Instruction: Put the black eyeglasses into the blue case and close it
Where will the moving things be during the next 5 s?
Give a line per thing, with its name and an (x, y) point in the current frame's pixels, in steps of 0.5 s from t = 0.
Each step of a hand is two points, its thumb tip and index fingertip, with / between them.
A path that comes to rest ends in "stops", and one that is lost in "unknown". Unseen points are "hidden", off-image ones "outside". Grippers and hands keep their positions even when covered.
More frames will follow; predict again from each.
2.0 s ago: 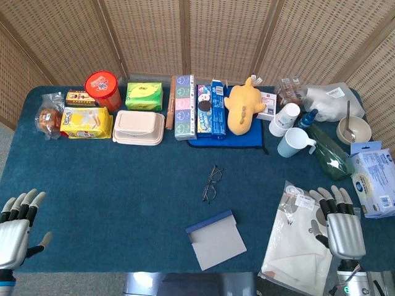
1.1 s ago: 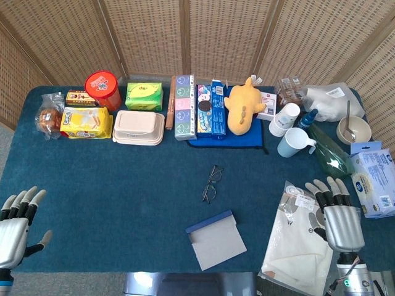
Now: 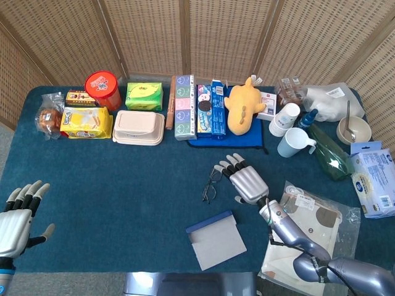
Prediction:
blue glasses case: (216, 240) (216, 240) (216, 240) (216, 240) (216, 240) (216, 240) (220, 234) (237, 214) (247, 206) stops
right robot hand: (236, 198)/(215, 166) (222, 196)/(199, 165) (214, 192)/(191, 161) (209, 186)/(185, 154) (217, 202)/(192, 170) (223, 215)/(199, 184) (230, 208)/(207, 177) (249, 192)/(231, 154) (256, 188)/(238, 148) (237, 191)/(216, 152) (215, 191)/(192, 157)

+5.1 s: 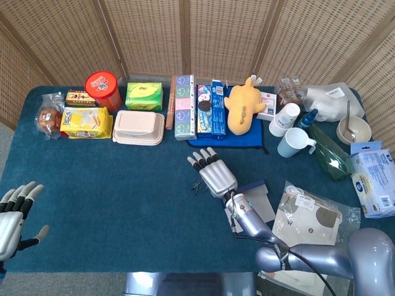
black eyeglasses: (208, 179) (208, 179) (207, 176) (207, 173) (207, 173) (207, 174) (205, 177) (205, 177) (214, 177) (238, 183) (249, 191)
left robot hand: (48, 226)/(43, 186) (44, 227)/(39, 186) (41, 228)/(35, 187) (41, 228)/(34, 188) (42, 227)/(35, 187) (41, 227)/(34, 187) (40, 227)/(33, 186) (41, 226)/(34, 186) (43, 225)/(37, 185) (47, 225)/(41, 184) (48, 226)/(43, 185)
right robot hand: (212, 191)/(188, 158) (208, 187)/(186, 156) (205, 183)/(183, 152) (204, 178)/(189, 154) (206, 175)/(199, 164) (206, 176)/(198, 166) (203, 178)/(196, 169) (204, 178)/(198, 169) (213, 179)/(207, 168) (237, 184)/(231, 173) (249, 192)/(243, 181)

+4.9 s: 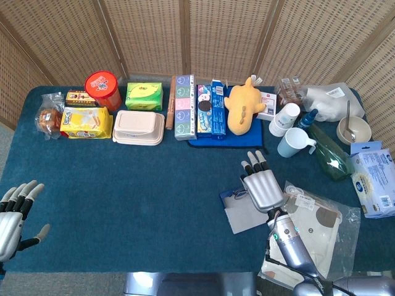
black eyeglasses: (249, 191) (248, 195) (243, 202) (244, 203) (243, 203) (242, 200) (240, 195) stops
left robot hand: (49, 225)/(43, 184) (46, 227)/(41, 187) (46, 228)/(39, 187) (44, 228)/(38, 187) (42, 229)/(35, 188) (40, 230)/(32, 189) (38, 231)/(30, 189) (41, 230)/(33, 189) (46, 231)/(39, 190) (52, 228)/(47, 188) (56, 227)/(51, 186)
right robot hand: (248, 192)/(242, 180) (250, 196)/(243, 181) (250, 201)/(238, 178) (250, 203)/(235, 171) (247, 204)/(231, 170) (243, 200)/(225, 165) (241, 194)/(223, 159) (243, 195)/(224, 160) (246, 192)/(232, 164) (254, 188)/(244, 172) (259, 191)/(252, 180)

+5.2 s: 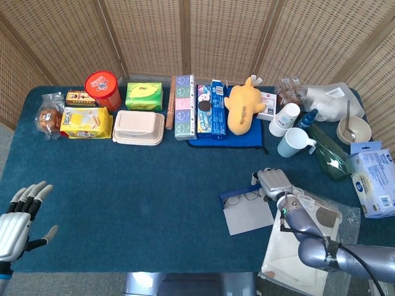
black eyeglasses: (241, 197) (237, 209) (230, 222) (225, 227) (223, 234) (223, 240) stops
blue glasses case: (246, 209) (240, 221) (231, 234) (226, 240) (225, 247) (225, 253) stops
left robot hand: (57, 226)/(52, 186) (57, 227)/(52, 187) (54, 229)/(50, 188) (51, 231)/(45, 190) (49, 232)/(42, 192) (48, 233)/(42, 192) (47, 233)/(41, 192) (46, 233)/(39, 192) (41, 235)/(35, 193) (35, 235)/(27, 193) (27, 237)/(17, 195)
right robot hand: (261, 194)/(254, 183) (257, 207)/(249, 197) (252, 222)/(244, 211) (240, 227)/(231, 216) (233, 232)/(224, 222) (232, 237)/(222, 228) (235, 237)/(221, 220) (240, 235)/(220, 206) (253, 250)/(232, 212) (258, 267)/(241, 227) (252, 278)/(237, 242)

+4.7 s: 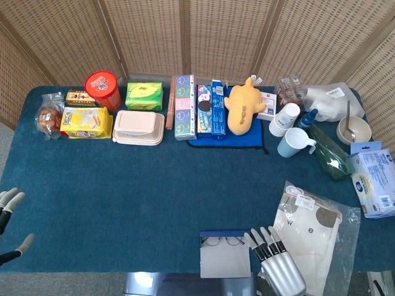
black eyeglasses: (223, 240) (223, 240) (223, 240) (223, 240) (223, 240) (222, 240) (220, 238) (218, 236) (214, 234) (209, 232) (206, 232)
blue glasses case: (225, 254) (225, 254) (225, 254) (225, 254) (225, 254) (225, 253) (223, 250) (222, 246) (218, 245) (213, 243) (209, 238)
left robot hand: (33, 235)/(24, 194) (23, 238)/(13, 197) (15, 243)/(2, 202) (10, 245)/(0, 205) (10, 247)/(0, 207) (7, 250)/(0, 208) (7, 250)/(0, 209) (8, 250)/(0, 208) (7, 250)/(0, 208) (9, 249)/(0, 208) (13, 247)/(1, 207)
right robot hand: (260, 274)/(245, 234) (247, 281)/(232, 248) (241, 282)/(226, 252) (240, 281)/(225, 247) (240, 279)/(225, 243) (239, 277)/(223, 239) (238, 272)/(224, 237) (236, 266)/(224, 235) (233, 265)/(225, 246) (230, 261)/(222, 244) (224, 251)/(214, 234)

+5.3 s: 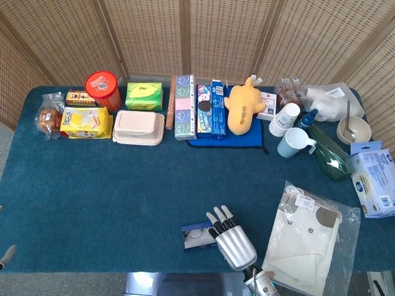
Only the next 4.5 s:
blue glasses case: (207, 234) (207, 233) (206, 231) (206, 231) (206, 231) (206, 231) (205, 231) (204, 227) (208, 209) (216, 191)
right robot hand: (221, 245)/(210, 229) (216, 238)/(201, 221) (212, 233)/(196, 216) (210, 232)/(193, 214) (211, 236)/(192, 213) (211, 239)/(192, 213) (210, 239)/(193, 217) (209, 235)/(195, 218) (213, 217)/(200, 199) (223, 199)/(209, 173)

